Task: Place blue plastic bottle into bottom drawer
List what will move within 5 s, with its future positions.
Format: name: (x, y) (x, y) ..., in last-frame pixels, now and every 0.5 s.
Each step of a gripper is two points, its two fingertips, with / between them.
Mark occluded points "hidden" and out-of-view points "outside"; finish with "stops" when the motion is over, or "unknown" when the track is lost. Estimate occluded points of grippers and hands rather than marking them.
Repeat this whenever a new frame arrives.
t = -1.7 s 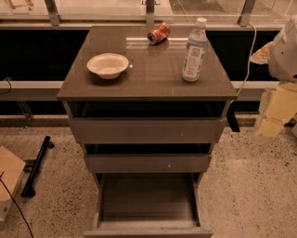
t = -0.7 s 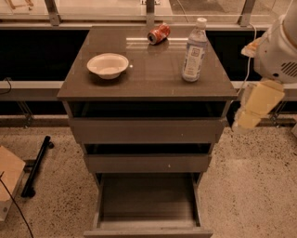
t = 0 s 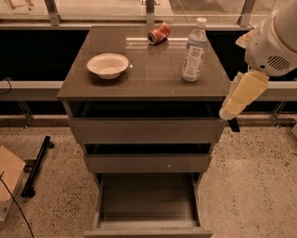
clear plastic water bottle: (195, 52) (195, 52) (195, 52) (195, 52) (195, 52) (195, 52) (195, 52) (195, 52) (195, 51) (190, 51) (185, 49)
gripper with yellow fingers: (224, 116)/(237, 42) (222, 111)/(238, 40) (211, 103)/(228, 40) (196, 95)/(213, 42) (181, 86)/(197, 44) (180, 79)/(196, 43) (180, 72)/(195, 43) (178, 64)/(193, 42) (173, 60)/(189, 41) (171, 56)/(183, 43) (171, 53)/(179, 44)

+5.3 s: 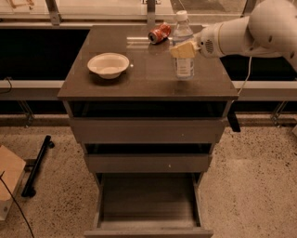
clear plastic water bottle: (183, 47) (184, 53) (190, 66) (179, 97) (168, 128) (166, 131) (160, 140) (155, 155) (157, 165) (155, 167) (148, 171)
gripper with yellow fingers: (171, 52)/(178, 41) (171, 61)/(178, 47) (176, 76)/(183, 55) (165, 108)/(172, 85) (153, 140)/(161, 114) (152, 142)/(160, 116) (148, 152)/(155, 125) (145, 165)/(151, 140) (146, 174)/(152, 150) (144, 176)/(150, 152) (139, 181)/(145, 158)

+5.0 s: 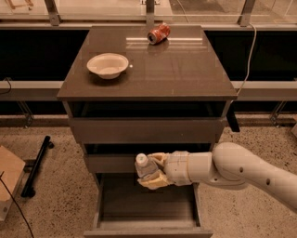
clear plastic water bottle: (148, 171) (148, 173) (148, 175) (153, 179) (157, 181) (154, 183) (152, 185) (149, 189) (147, 194) (145, 197) (144, 199)
gripper with yellow fingers: (139, 181)/(145, 158) (139, 183)/(145, 160) (139, 184)/(145, 163) (144, 187)/(150, 166) (148, 188)/(154, 169) (146, 189)/(152, 170) (143, 191)/(149, 172) (140, 195)/(146, 178) (138, 199)/(144, 184) (137, 202)/(144, 186) (136, 204)/(143, 189)

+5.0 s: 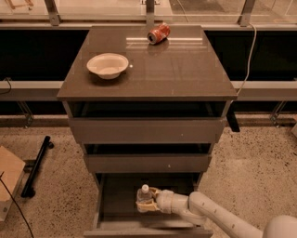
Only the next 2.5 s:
clear plastic water bottle: (144, 199) (145, 201) (145, 203) (146, 205) stops
gripper with yellow fingers: (136, 204)/(143, 189) (137, 205)/(144, 191) (138, 207)/(144, 193) (138, 210)/(146, 194) (137, 216)/(150, 190) (136, 219)/(153, 188)

